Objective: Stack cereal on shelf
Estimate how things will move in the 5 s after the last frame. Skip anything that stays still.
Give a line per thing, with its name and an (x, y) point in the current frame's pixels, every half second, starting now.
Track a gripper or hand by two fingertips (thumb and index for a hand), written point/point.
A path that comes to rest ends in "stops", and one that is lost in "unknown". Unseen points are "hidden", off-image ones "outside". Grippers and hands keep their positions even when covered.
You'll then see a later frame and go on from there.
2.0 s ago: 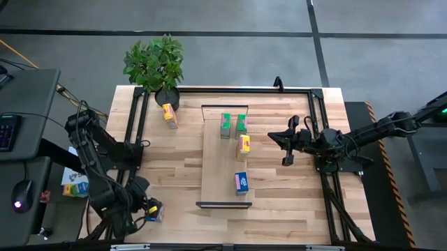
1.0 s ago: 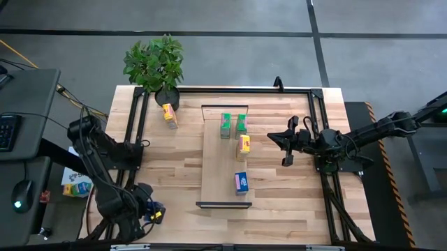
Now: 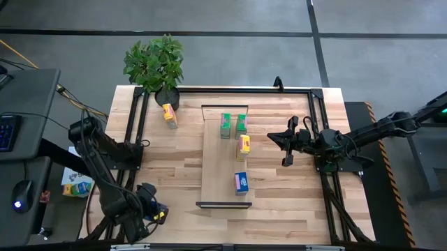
blue cereal box: (156, 212) (166, 181) (194, 176) (211, 178) (216, 184) stops
robot's left gripper: (151, 207)/(159, 210) (158, 175)/(165, 178) (193, 166)/(197, 171) (206, 176)/(208, 185) (209, 180)/(208, 190) (214, 179)/(213, 188) (214, 181)/(212, 191) (216, 180)/(213, 192) (210, 175)/(208, 188) (200, 188)/(200, 189) (202, 190)/(202, 190)

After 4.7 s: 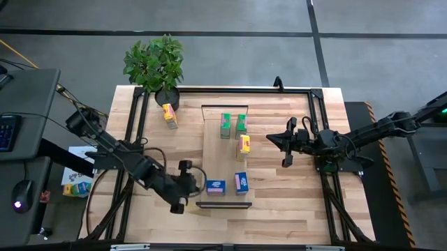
robot's left gripper: (199, 189)/(199, 189) (204, 195)/(204, 195) (206, 198)/(206, 198) (210, 194)/(210, 194) (209, 189)/(209, 189) (212, 180)/(212, 180) (210, 181)/(210, 181) (194, 151)/(194, 151) (172, 124)/(180, 130) (166, 120)/(177, 124) (165, 114)/(177, 116)

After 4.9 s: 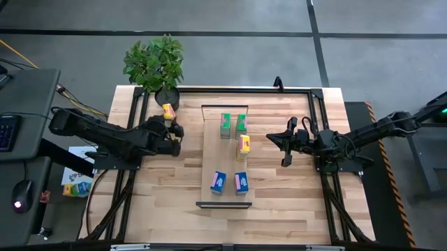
yellow cereal box: (170, 116) (170, 116) (170, 116) (169, 116) (169, 116) (169, 115) (170, 115) (171, 117) (175, 123) (185, 144) (203, 165)
robot's left gripper: (164, 115)/(175, 117) (163, 111)/(175, 112) (163, 111)/(175, 112) (163, 112)/(175, 112) (163, 111)/(175, 111) (164, 110)/(176, 110) (163, 112)/(175, 112) (164, 112)/(172, 111) (174, 120)/(179, 121) (185, 138)/(189, 141) (208, 159)/(208, 166)
robot's right gripper: (266, 135)/(266, 135) (266, 135)/(266, 135) (266, 135)/(266, 135) (266, 135)/(266, 135) (267, 132)/(268, 129) stops

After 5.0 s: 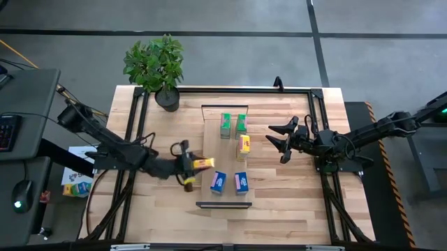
yellow cereal box: (203, 165) (212, 160) (221, 155) stops
robot's left gripper: (208, 159)/(208, 166) (216, 154)/(216, 159) (221, 150)/(221, 159) (217, 147)/(217, 158) (203, 144)/(204, 155) (206, 160)/(206, 160) (208, 162)/(208, 162) (214, 157)/(214, 157) (213, 146)/(213, 146) (209, 143)/(209, 143) (212, 149)/(212, 149)

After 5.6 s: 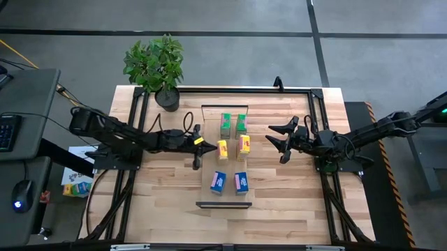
robot's left gripper: (216, 149)/(216, 149) (212, 143)/(212, 143) (191, 145)/(191, 145) (183, 146)/(183, 146) (181, 144)/(181, 144) (180, 147)/(180, 147) (179, 148)/(179, 148) (179, 148)/(179, 148) (176, 147)/(176, 147) stops
robot's right gripper: (266, 135)/(268, 127) (266, 136)/(268, 127) (270, 129)/(273, 120) (268, 137)/(271, 129) (281, 141)/(281, 140) (278, 141)/(278, 141) (279, 131)/(279, 131) (279, 132)/(279, 132) (280, 131)/(280, 131) stops

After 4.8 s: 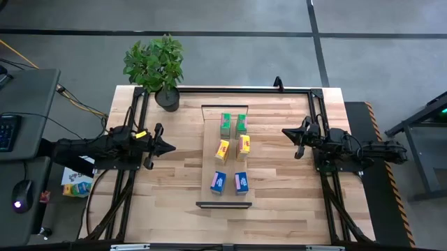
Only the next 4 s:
human hand: outside outside outside outside (1, 215)/(12, 202) (7, 204)/(20, 196) (15, 189)/(30, 187) stops

